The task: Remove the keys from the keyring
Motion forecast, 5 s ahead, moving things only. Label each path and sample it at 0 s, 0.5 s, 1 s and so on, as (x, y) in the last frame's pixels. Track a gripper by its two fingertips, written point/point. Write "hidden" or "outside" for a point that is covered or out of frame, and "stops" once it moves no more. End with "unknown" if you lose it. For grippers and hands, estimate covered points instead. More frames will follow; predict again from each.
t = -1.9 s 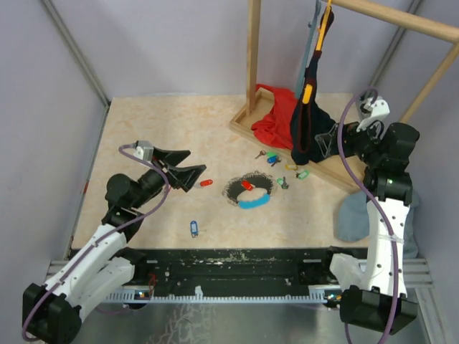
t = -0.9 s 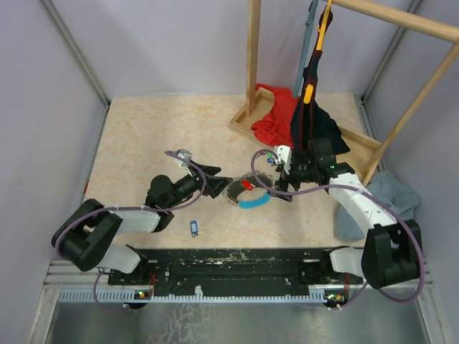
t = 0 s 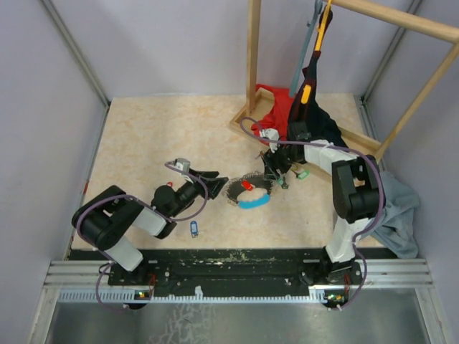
large keyring with blue handle: (249, 190) (249, 190) (249, 190) (262, 184) (263, 196) (262, 201) (261, 201) (260, 202) (260, 202) (253, 204) (249, 206)
key with red tag: (247, 186) (247, 186) (247, 186) (247, 188) (250, 205) (250, 211) (250, 213) (250, 213) (250, 213) (250, 209) (250, 204)
robot's left gripper: (219, 172)/(227, 177) (219, 176)/(227, 180) (218, 177)/(227, 181) (222, 179)/(230, 188) (231, 184)/(235, 196) (239, 193)/(241, 203) (246, 200)/(245, 207) (247, 201)/(247, 205) (246, 203)/(246, 203) (246, 201)/(246, 201) (245, 196)/(245, 196)
robot's right gripper: (263, 179)/(271, 170) (258, 177)/(261, 172) (261, 170)/(262, 170) (261, 164)/(262, 163) (260, 176)/(260, 175) (259, 180)/(259, 179) (259, 182)/(259, 181) (259, 183)/(258, 182) (259, 183)/(259, 182) (255, 180)/(255, 179) (253, 184)/(254, 168)

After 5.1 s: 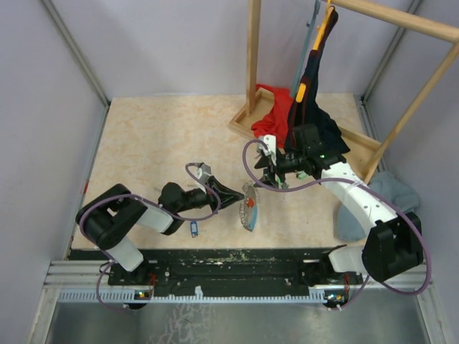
large keyring with blue handle: (249, 206) (246, 206) (241, 206) (235, 207) (236, 205) (232, 202) (231, 201) (232, 201) (237, 201) (242, 199) (247, 199)
key with red tag: (250, 204) hidden hidden (239, 205) (238, 201) (237, 198) (236, 198) (236, 198) hidden hidden hidden
robot's left gripper: (244, 196)/(244, 196) (239, 194)/(239, 194) (236, 197)/(236, 197) (236, 199)/(236, 199) (235, 195)/(235, 195) (233, 192)/(233, 192) (231, 192)/(231, 192) (230, 193)/(230, 193) (232, 194)/(232, 194) (234, 193)/(234, 193) (236, 191)/(236, 191)
robot's right gripper: (253, 185)/(254, 168) (254, 202)/(252, 189) (248, 202)/(247, 194) (240, 208)/(237, 196) (236, 206)/(234, 195) (233, 206)/(231, 197) (233, 203)/(233, 202) (237, 200)/(236, 199) (242, 196)/(242, 196) (248, 194)/(248, 193) (252, 194)/(252, 193)

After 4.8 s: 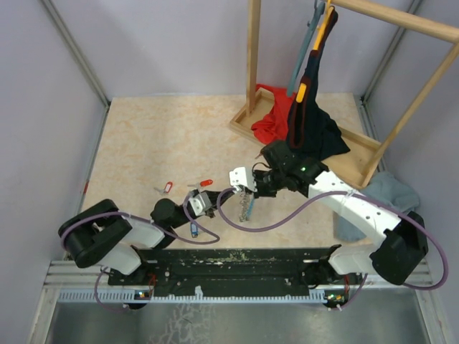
large keyring with blue handle: (247, 198) (248, 199) (242, 200) (237, 200) (241, 197) (239, 196) (239, 196) (238, 196) (237, 196) (232, 189) (228, 182)
key with red tag: hidden hidden hidden (240, 193) (240, 192) (240, 192) (241, 192) (242, 192) (242, 192) (233, 184) (229, 176)
robot's left gripper: (235, 191)/(235, 191) (234, 192)/(236, 197) (230, 194)/(235, 206) (225, 186)/(228, 194) (231, 181)/(235, 184) (238, 186)/(240, 189) (241, 189)/(241, 189) (241, 189)/(241, 189) (239, 189)/(239, 189) (226, 183)/(226, 183) (225, 176)/(225, 176)
robot's right gripper: (251, 192)/(251, 192) (253, 196)/(253, 195) (249, 199)/(249, 199) (241, 199)/(241, 199) (240, 197)/(239, 197) (240, 197)/(240, 197) (241, 198)/(241, 198) (241, 198)/(241, 198) (242, 200)/(240, 197) (246, 201)/(245, 193) (247, 196)/(245, 176)

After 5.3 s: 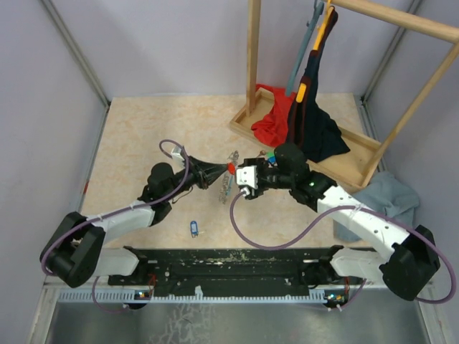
large keyring with blue handle: (229, 177) (232, 180) (230, 177) (231, 178) (234, 181) (237, 188) (244, 202) (244, 206) stops
robot's left gripper: (227, 166)/(227, 166) (229, 167)/(229, 167) (229, 166)/(229, 166) (230, 166)/(230, 166) (229, 170)/(227, 165) (214, 180)/(215, 184) (229, 196)/(230, 203) (239, 201)/(240, 205) (242, 200)/(243, 203) stops
robot's right gripper: (238, 185)/(238, 167) (231, 179)/(232, 163) (231, 173)/(231, 167) (230, 168)/(230, 168) (235, 170)/(235, 169) (235, 174)/(235, 173) (242, 187)/(242, 186) (243, 192)/(242, 191) stops

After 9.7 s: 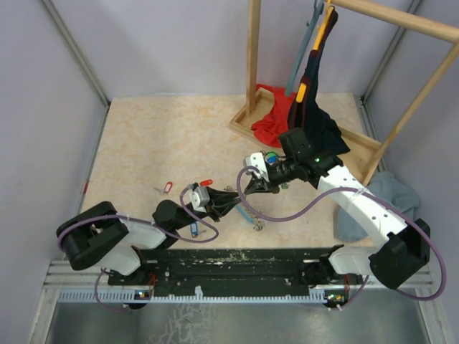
robot's right gripper: (245, 192)/(245, 191) (245, 190)/(245, 189) (245, 188)/(245, 187) (245, 188)/(245, 187) (245, 188)/(245, 187) (246, 186)/(246, 185) (251, 184)/(251, 183) (248, 188)/(248, 187) stops

